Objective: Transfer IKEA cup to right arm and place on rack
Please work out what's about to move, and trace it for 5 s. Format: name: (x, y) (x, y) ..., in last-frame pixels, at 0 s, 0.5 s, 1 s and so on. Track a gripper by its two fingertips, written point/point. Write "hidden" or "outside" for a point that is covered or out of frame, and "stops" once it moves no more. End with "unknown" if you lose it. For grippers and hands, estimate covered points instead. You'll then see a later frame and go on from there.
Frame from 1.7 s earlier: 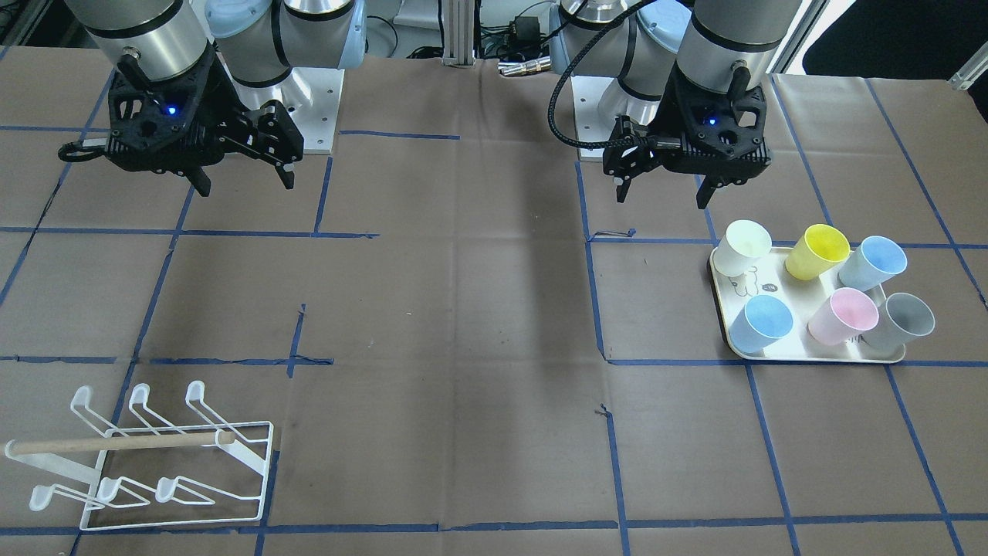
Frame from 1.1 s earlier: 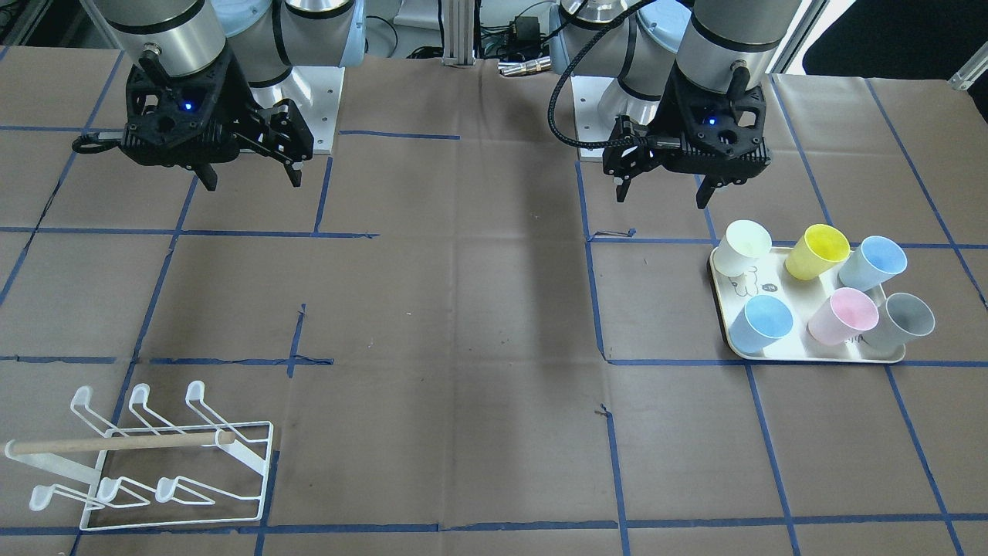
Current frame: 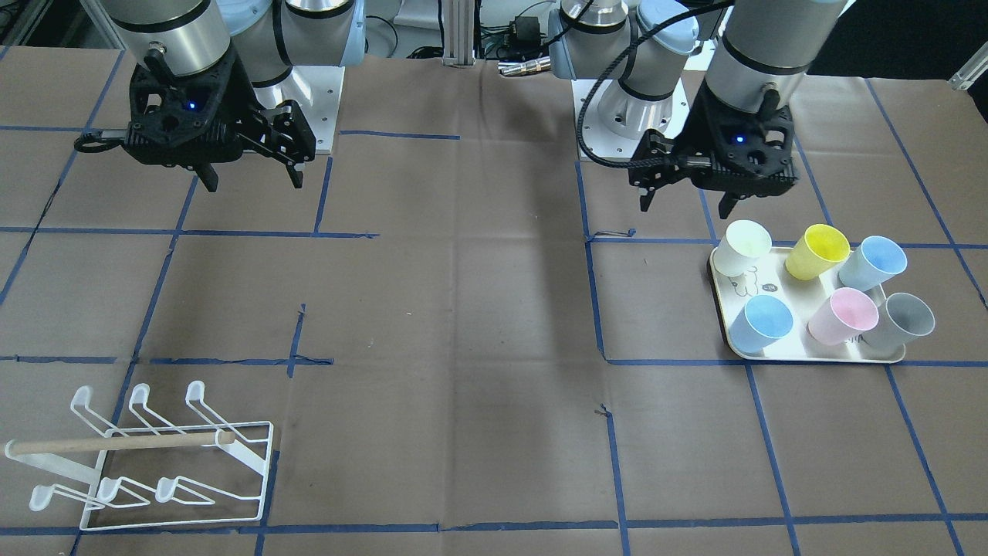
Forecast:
light blue cup: (761, 324) (761, 324) (761, 324) (761, 324) (761, 324) (761, 324) (761, 324) (765, 320) (787, 295) (809, 269) (801, 265)
robot's left gripper: (717, 213)/(646, 206) (827, 219)/(759, 215) (846, 225)/(784, 222) (820, 262)/(760, 259) (787, 304)/(733, 302) (770, 316)/(717, 314) (766, 316)/(718, 314) (750, 312)/(739, 312) (772, 295)/(770, 295) (806, 252)/(804, 252) (791, 241)/(789, 240)
robot's right gripper: (297, 184)/(220, 187) (296, 187)/(219, 190) (296, 187)/(218, 190) (295, 187)/(217, 190) (295, 187)/(217, 190) (296, 188)/(218, 191) (296, 188)/(219, 192) (297, 188)/(219, 192) (297, 188)/(220, 192) (303, 192)/(226, 196) (332, 212)/(256, 223)

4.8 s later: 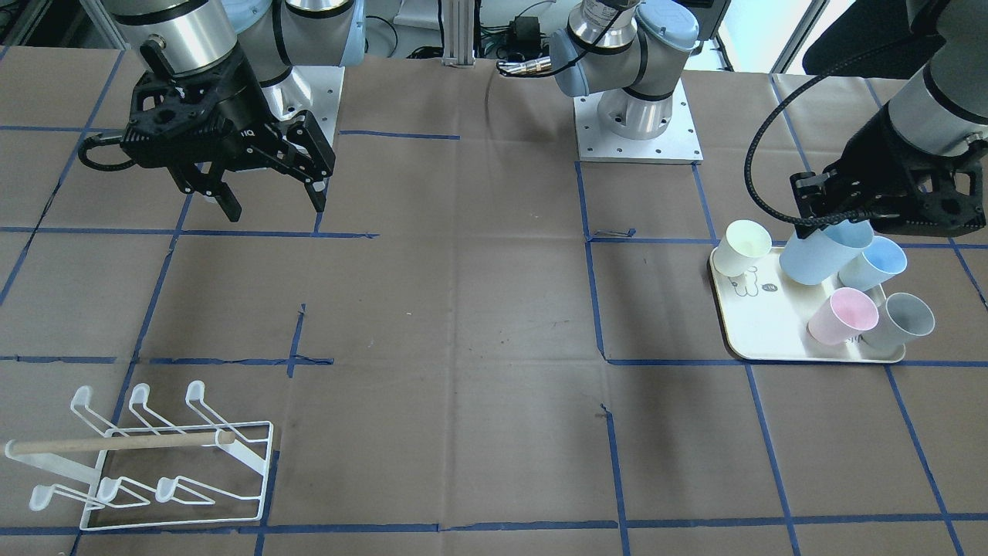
light blue cup: (824, 252) (750, 292) (676, 332) (605, 361) (552, 329) (533, 321) (528, 323) (521, 321) (514, 319) (507, 317) (506, 317)
robot's left gripper: (802, 234)/(801, 234) (764, 288)/(763, 287) (691, 347)/(690, 346) (577, 329)/(576, 328) (526, 295)/(525, 294) (516, 296)/(514, 295) (505, 294)/(503, 293) (491, 289)/(490, 288) stops
robot's right gripper: (319, 207)/(242, 216) (358, 216)/(286, 233) (395, 215)/(340, 248) (400, 190)/(378, 229) (392, 219)/(394, 244) (403, 245)/(403, 261) (446, 278)/(439, 290) (473, 316)/(462, 322) (474, 323)/(463, 327) (489, 325)/(475, 327) (498, 323)/(483, 325)

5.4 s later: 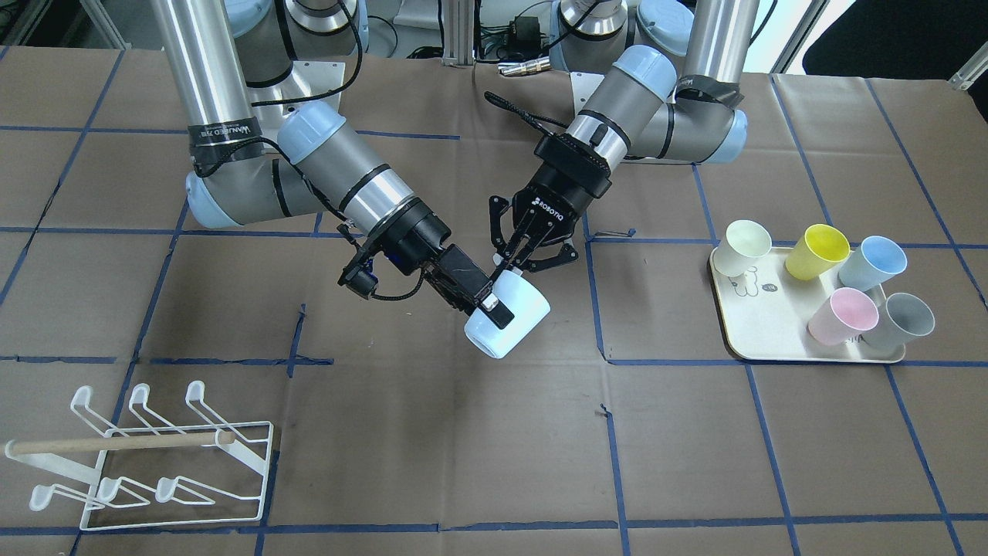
light blue cup: (506, 317) (506, 317) (506, 317) (506, 316) (507, 314) (508, 311) (466, 324) (396, 347) (305, 378) (231, 410) (191, 439)
robot's left gripper: (491, 289)/(489, 288) (491, 289)/(489, 288) (491, 289)/(489, 288) (490, 289)/(489, 288) (492, 287)/(490, 285) (522, 297)/(476, 265) (573, 285)/(508, 252) (609, 242)/(542, 220) (645, 192)/(575, 180) (680, 170)/(604, 165) (678, 186)/(603, 182)
robot's right gripper: (506, 322)/(491, 324) (508, 324)/(493, 325) (511, 325)/(496, 326) (512, 327)/(500, 327) (514, 325)/(502, 326) (514, 323)/(502, 325) (498, 329)/(487, 332) (424, 351)/(410, 362) (321, 385)/(284, 403) (224, 410)/(167, 423) (164, 452)/(100, 462)

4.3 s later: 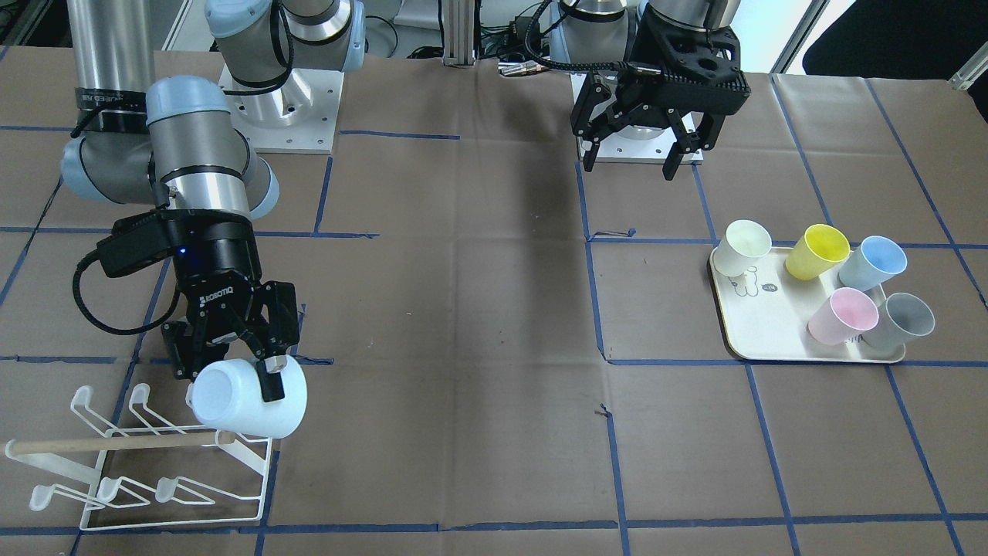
light blue cup: (249, 397) (209, 426) (170, 454) (130, 483) (134, 488) (144, 489) (160, 491) (180, 494) stops
robot's left gripper: (663, 176)/(590, 169) (682, 173)/(605, 169) (678, 208)/(604, 204) (750, 230)/(680, 228) (810, 218)/(747, 215) (798, 198)/(741, 195) (779, 205)/(725, 203) (756, 225)/(706, 224) (739, 231)/(692, 230) (740, 236)/(701, 235) (735, 236)/(730, 236)
robot's right gripper: (271, 400)/(222, 416) (179, 427)/(117, 439) (150, 471)/(87, 479) (148, 491)/(87, 497) (151, 501)/(91, 507) (166, 500)/(109, 506) (176, 497)/(114, 503) (184, 492)/(107, 499) (169, 486)/(89, 494) (144, 456)/(52, 467) (222, 400)/(132, 430)

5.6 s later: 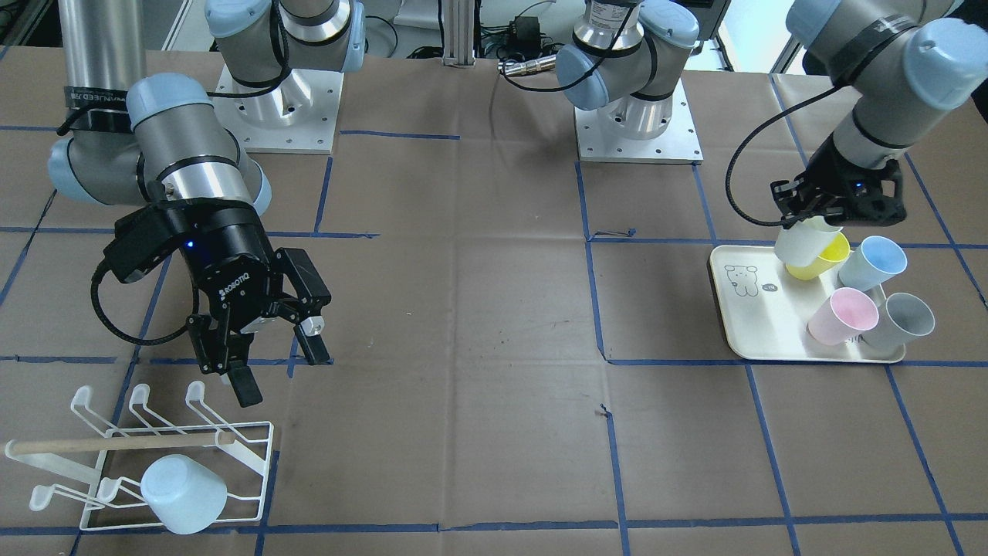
white cup: (807, 241) (846, 263) (852, 297) (779, 361) (697, 397) (603, 371) (552, 366) (502, 360) (488, 353) stops
robot's left gripper: (786, 225)/(785, 225) (844, 217)/(842, 217) (838, 277)/(836, 277) (772, 353)/(770, 352) (674, 372)/(671, 371) (581, 339)/(579, 338) (523, 332)/(522, 331) (483, 335)/(481, 334) (468, 327)/(466, 326) stops
robot's right gripper: (314, 363)/(253, 402) (340, 341)/(309, 377) (351, 336)/(350, 359) (357, 330)/(365, 350) (367, 334)/(381, 342) (371, 335)/(384, 341) (380, 332)/(392, 338) (409, 330)/(415, 337) (437, 360)/(438, 363) (442, 367)/(442, 367) (449, 367)/(447, 364)

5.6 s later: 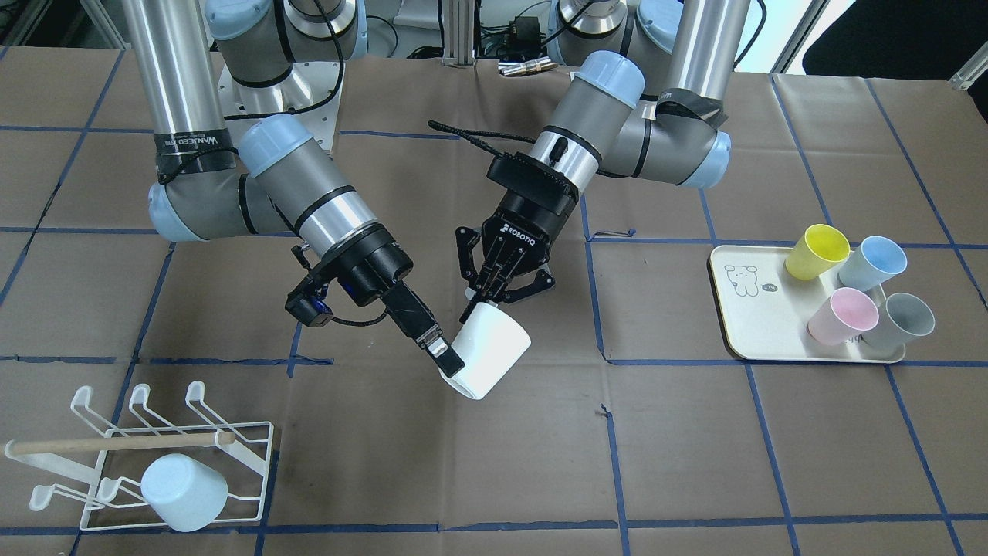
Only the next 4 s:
white cup: (486, 351) (486, 351) (486, 351) (486, 351) (486, 351) (487, 349) (487, 347) (477, 352) (421, 375)
robot's left gripper: (467, 326)/(465, 325) (467, 326)/(465, 325) (467, 326)/(465, 325) (467, 326)/(465, 325) (467, 326)/(465, 325) (468, 326)/(464, 324) (496, 335)/(452, 310) (546, 332)/(477, 298) (628, 306)/(556, 282)
robot's right gripper: (457, 369)/(453, 364) (470, 368)/(464, 361) (475, 371)/(467, 366) (484, 369)/(472, 366) (487, 368)/(475, 366) (489, 371)/(479, 369) (491, 368)/(481, 367) (484, 372)/(476, 370) (419, 398)/(415, 397)

